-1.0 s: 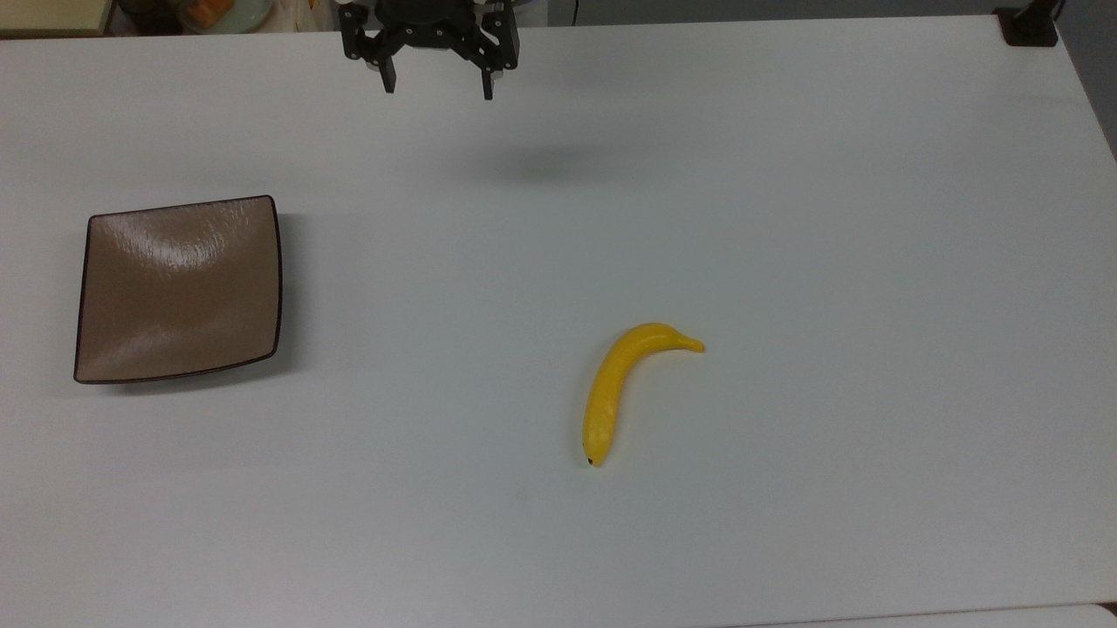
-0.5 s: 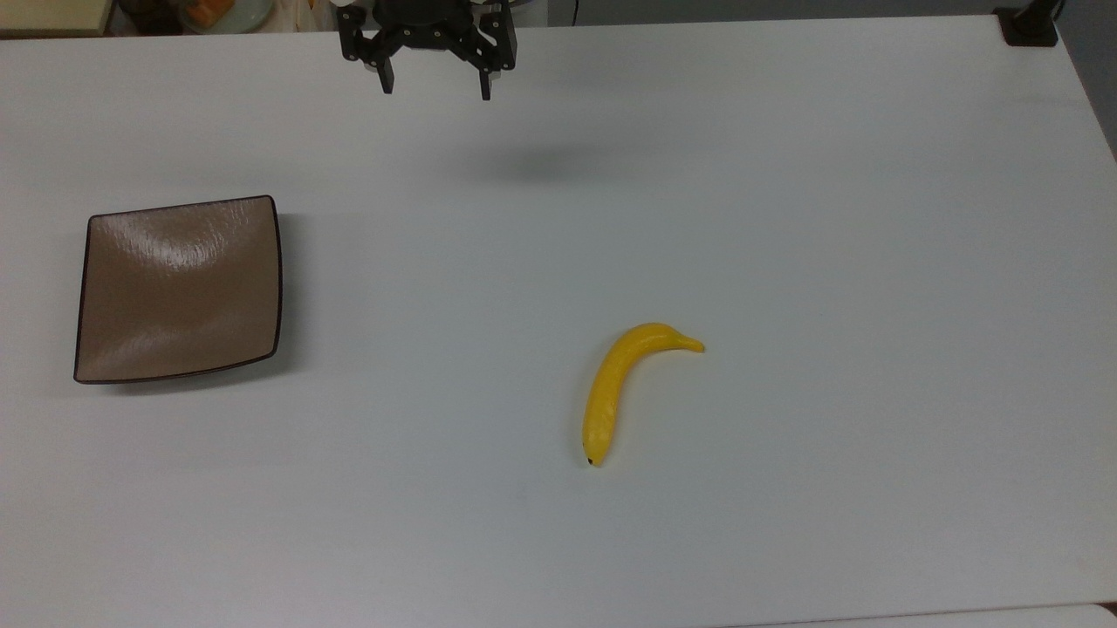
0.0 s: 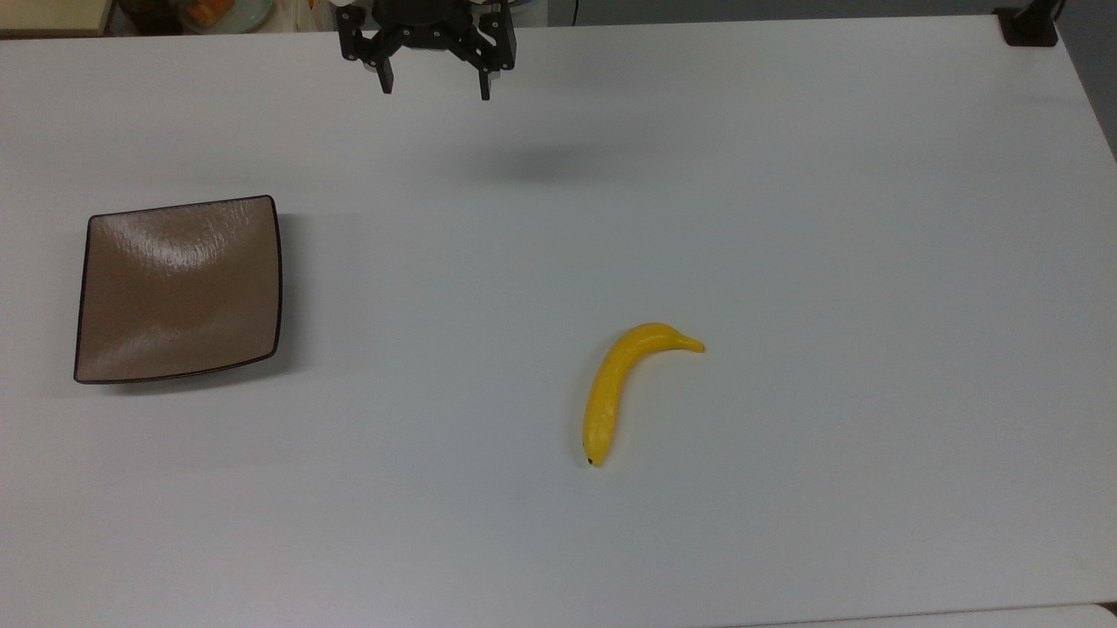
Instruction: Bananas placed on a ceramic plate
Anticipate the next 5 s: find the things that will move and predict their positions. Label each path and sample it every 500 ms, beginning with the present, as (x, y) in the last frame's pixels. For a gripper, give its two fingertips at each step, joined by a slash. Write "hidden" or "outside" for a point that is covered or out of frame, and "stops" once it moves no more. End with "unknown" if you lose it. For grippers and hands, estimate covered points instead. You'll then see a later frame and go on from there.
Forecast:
yellow banana: (618, 370) (618, 370) (618, 370) (618, 370) (618, 370) (618, 370) (618, 370) (618, 370) (612, 370) (601, 360) (547, 323)
gripper: (392, 87)/(481, 93) (392, 87)/(481, 93) (390, 91)/(480, 97) (415, 137)/(503, 150) (512, 209)/(591, 231) (547, 270)/(620, 297) (564, 322)/(634, 353) (576, 351)/(641, 383) (590, 378)/(615, 389) (583, 378)/(606, 387) (539, 327)/(565, 333)

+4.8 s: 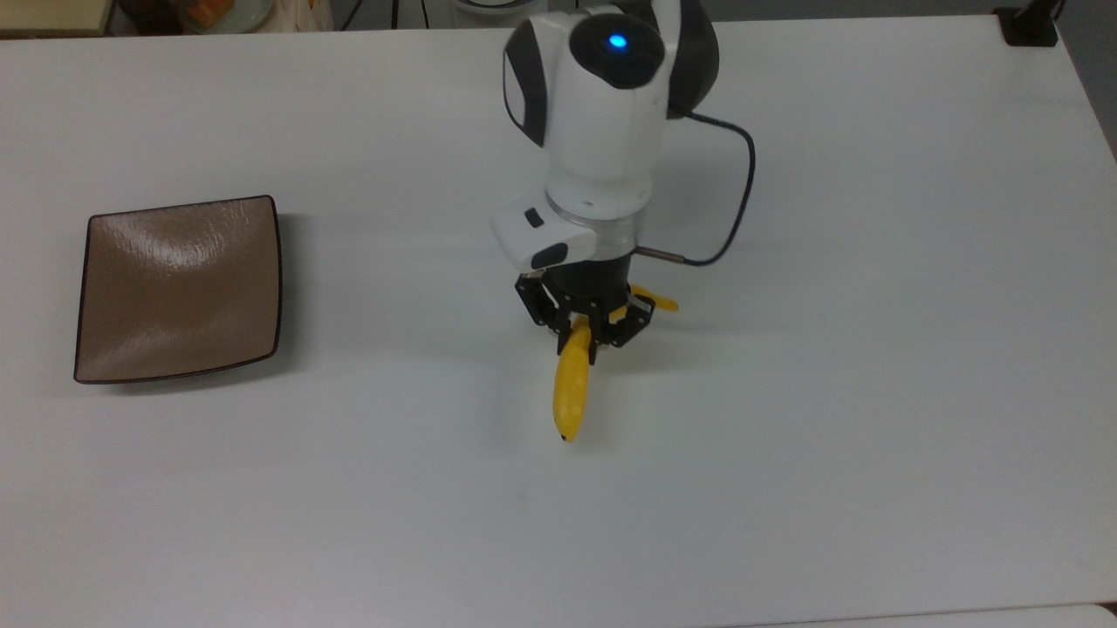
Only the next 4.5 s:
yellow banana: (586, 335) (492, 307) (396, 279) (271, 234) (202, 216) (178, 229) stops
gripper: (564, 351)/(589, 358) (483, 317)/(510, 323) (379, 297)/(406, 303) (249, 250)/(276, 257) (180, 226)/(208, 232) (132, 206)/(217, 227) (176, 186)/(259, 211) (256, 154)/(342, 174) (361, 120)/(453, 134) (430, 97)/(521, 103)

